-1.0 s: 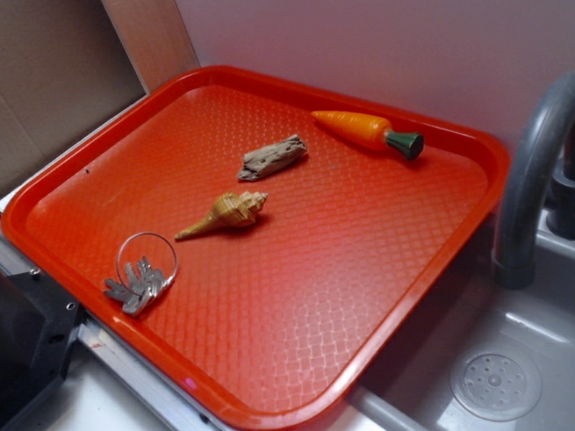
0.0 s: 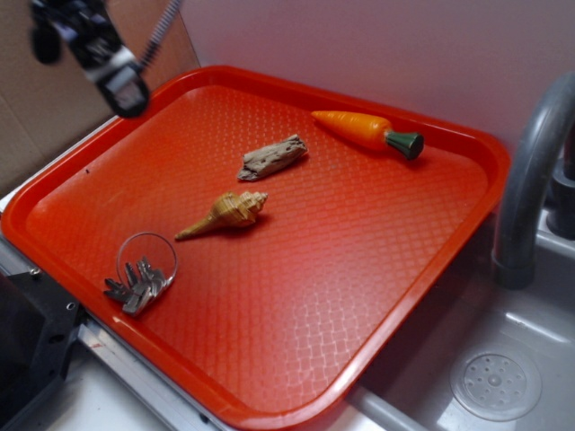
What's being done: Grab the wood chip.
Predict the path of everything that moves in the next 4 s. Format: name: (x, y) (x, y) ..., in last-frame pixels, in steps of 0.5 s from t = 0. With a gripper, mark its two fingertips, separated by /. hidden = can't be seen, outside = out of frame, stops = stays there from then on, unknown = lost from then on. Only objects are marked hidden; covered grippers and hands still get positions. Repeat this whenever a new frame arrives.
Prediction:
wood chip: (273, 158) (273, 158) (273, 158) (273, 158) (273, 158) (273, 159) (269, 162) (194, 107) (76, 14)
robot's right gripper: (136, 71)/(154, 100) (165, 83)/(182, 116) (219, 115)/(244, 146) (270, 138)/(294, 169) (284, 151)/(308, 182) (293, 157)/(309, 178) (290, 161)/(303, 175) (228, 125)/(247, 138) (82, 5)/(111, 6)

